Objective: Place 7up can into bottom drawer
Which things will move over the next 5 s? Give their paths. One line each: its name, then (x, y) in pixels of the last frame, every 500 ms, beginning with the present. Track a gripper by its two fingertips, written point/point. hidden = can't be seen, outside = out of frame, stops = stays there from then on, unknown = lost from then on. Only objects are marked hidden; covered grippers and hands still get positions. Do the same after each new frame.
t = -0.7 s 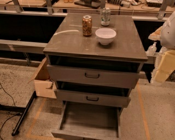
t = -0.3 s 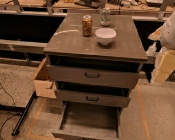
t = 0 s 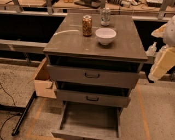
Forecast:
robot gripper with cream fingers: (152, 79)/(150, 77) (148, 64)/(146, 62) (144, 54)/(143, 52) (140, 47)/(139, 45) (134, 41)/(133, 39) (128, 33)/(128, 32) (124, 26)/(123, 24) (118, 22)/(118, 20) (114, 21)/(114, 19) (110, 21)/(109, 19) (107, 22)/(106, 20)

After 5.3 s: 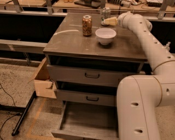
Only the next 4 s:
robot gripper with cream fingers: (104, 22)/(104, 21) (102, 22)/(102, 21) (99, 23)/(99, 21) (98, 23)/(98, 21) (97, 24)/(97, 22) (97, 23)/(97, 21) stops

